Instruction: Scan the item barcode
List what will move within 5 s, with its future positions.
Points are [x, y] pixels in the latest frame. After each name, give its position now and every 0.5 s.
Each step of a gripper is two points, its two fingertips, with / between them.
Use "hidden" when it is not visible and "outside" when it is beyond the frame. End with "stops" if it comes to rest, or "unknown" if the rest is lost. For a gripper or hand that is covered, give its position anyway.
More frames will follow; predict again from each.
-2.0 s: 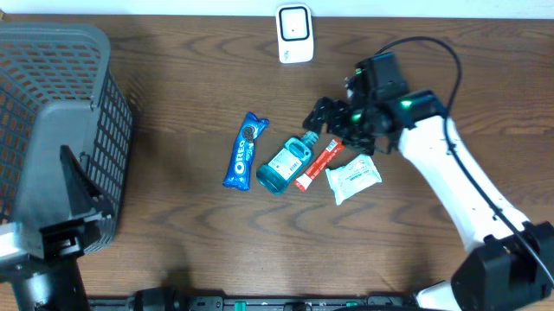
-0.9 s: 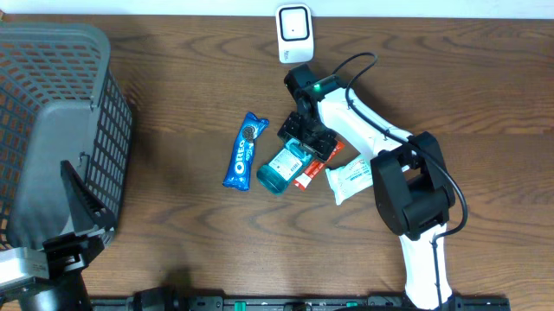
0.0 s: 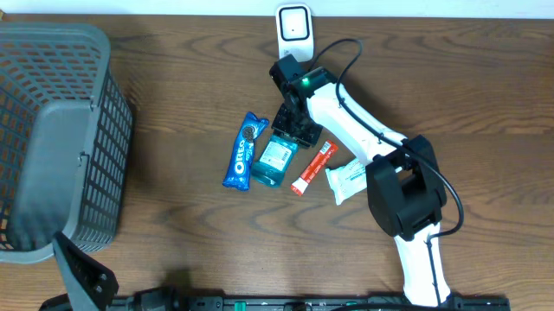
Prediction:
teal mouthwash bottle: [277, 155] [278, 155] [279, 155] [280, 159] [279, 166] [279, 168] [280, 143] [282, 119] [289, 102] hidden hidden
robot's left gripper: outside/[52, 232] outside/[51, 233] outside/[51, 234] outside/[25, 269] outside/[39, 266] outside outside outside/[47, 309] outside/[51, 304] outside/[54, 299] outside/[54, 299]
robot's right gripper: [283, 138]/[297, 144] [268, 133]/[302, 145] [274, 134]/[303, 142] [276, 134]/[298, 139] [274, 150]/[308, 160] [279, 147]/[299, 158] [277, 130]/[299, 138] [276, 95]/[299, 99] [277, 72]/[301, 76] [271, 64]/[295, 70] [265, 71]/[292, 79]

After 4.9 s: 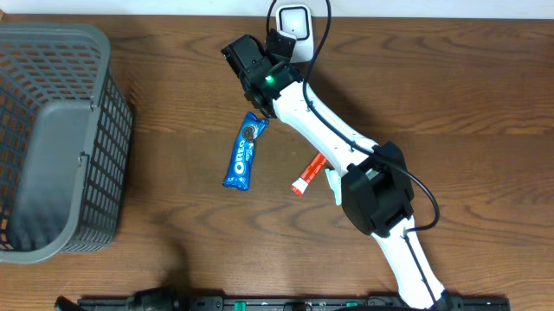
teal mouthwash bottle: hidden hidden [278, 88] [278, 88] [278, 88] [278, 88] [285, 87] hidden hidden [297, 75] [315, 112]
robot's left gripper: outside/[54, 299] outside/[54, 299] outside/[54, 299] outside/[54, 298] outside/[62, 277] outside/[61, 277] outside/[61, 277] outside/[61, 277] outside/[64, 270] stops
robot's right gripper: [266, 70]/[289, 77] [258, 82]/[297, 89] [281, 76]/[329, 78] [270, 93]/[305, 77] [257, 86]/[291, 67] [264, 83]/[281, 72] [275, 81]/[287, 72] [305, 51]/[315, 42] [295, 15]/[308, 4] [295, 44]/[319, 24] [294, 92]/[335, 86]

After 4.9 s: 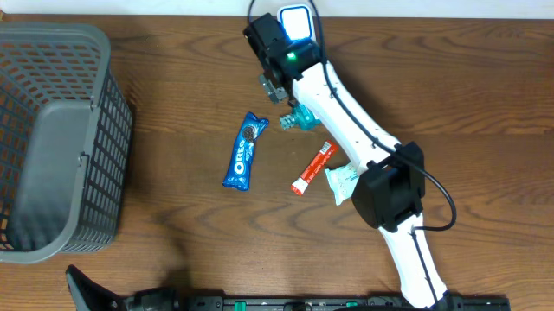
teal mouthwash bottle: [315, 112] [315, 112] [315, 112] [315, 113] [312, 115] [308, 100] [303, 81] [305, 94] [300, 114] [295, 134] [298, 132]
robot's left gripper: outside/[65, 267] outside/[75, 244] outside/[78, 238] outside/[78, 238] outside/[78, 238] outside/[78, 237] outside/[80, 234] outside/[82, 229] stops
robot's right gripper: [284, 87]/[322, 70] [301, 85]/[335, 105] [290, 95]/[314, 126] [303, 101]/[321, 130] [297, 112]/[309, 131] [299, 111]/[314, 127] [290, 74]/[305, 92] [294, 86]/[312, 100] [291, 110]/[312, 121] [275, 131]/[309, 146] [281, 125]/[313, 143]

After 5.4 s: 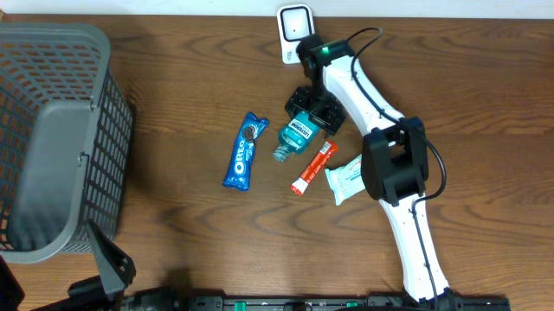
teal mouthwash bottle: [300, 131] [302, 134] [304, 134] [295, 104] [286, 72] [285, 45] [295, 30] [289, 46] [281, 66] [279, 73] [279, 74]
robot's left gripper: outside/[86, 221] outside/[86, 221] outside/[86, 221] outside/[86, 221] outside/[86, 221] [6, 232]/[94, 207] [17, 220]/[101, 198] stops
robot's right gripper: [295, 119]/[324, 136] [294, 125]/[312, 136] [297, 127]/[317, 137] [286, 91]/[305, 103] [286, 55]/[301, 72] [283, 35]/[292, 56] [301, 14]/[304, 36] [295, 10]/[298, 34] [283, 45]/[291, 66] [293, 92]/[306, 103] [265, 81]/[300, 73]

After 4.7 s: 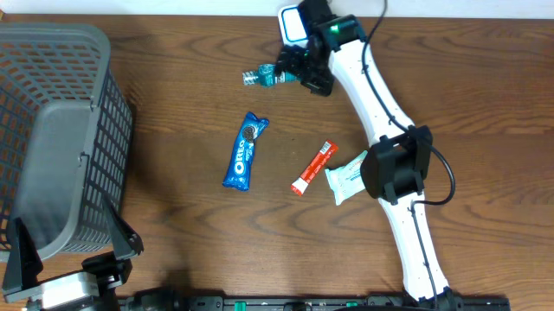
teal mouthwash bottle: [279, 74] [279, 74] [279, 74] [279, 77] [283, 80] [330, 82] [443, 86] [526, 112] [543, 136] [524, 126] [515, 121]
robot's left gripper: [19, 218]/[102, 196] [20, 218]/[102, 196] [31, 214]/[109, 194] [37, 213]/[113, 194] [39, 212]/[114, 194] [39, 212]/[115, 194] [47, 212]/[120, 195] [66, 207]/[132, 194] [96, 174]/[150, 165] [143, 172]/[189, 174] [165, 172]/[209, 184]
robot's right gripper: [274, 74]/[308, 88] [279, 87]/[305, 60] [272, 80]/[288, 45] [277, 93]/[289, 62] [296, 94]/[301, 85] [332, 101]/[339, 94] [449, 93]/[461, 91] [532, 127]/[545, 130] [524, 116]/outside [499, 25]/[551, 33] [369, 48]/[413, 50]

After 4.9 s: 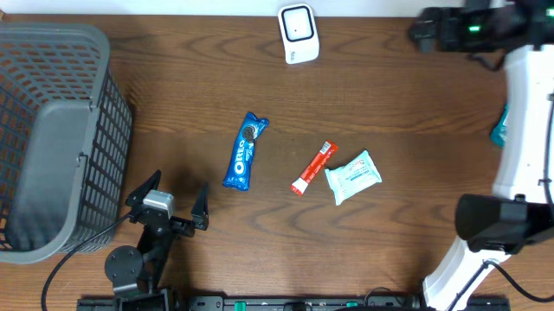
blue Oreo pack: [244, 151] [244, 151] [244, 151] [244, 152] [256, 174] [257, 186] [248, 184] [252, 131] [244, 110] [223, 60] [244, 81]
robot's left gripper: [161, 172]/[205, 183] [162, 172]/[207, 181] [151, 174]/[197, 178] stops
robot's right gripper: [400, 33]/[445, 34] [297, 98]/[337, 99] [244, 124]/[279, 134] [231, 138]/[263, 149] [259, 162]/[259, 162] [253, 183]/[253, 183] [242, 172]/[242, 172] [247, 117]/[247, 117] [240, 99]/[240, 99] [220, 68]/[220, 68] [236, 87]/[236, 87]

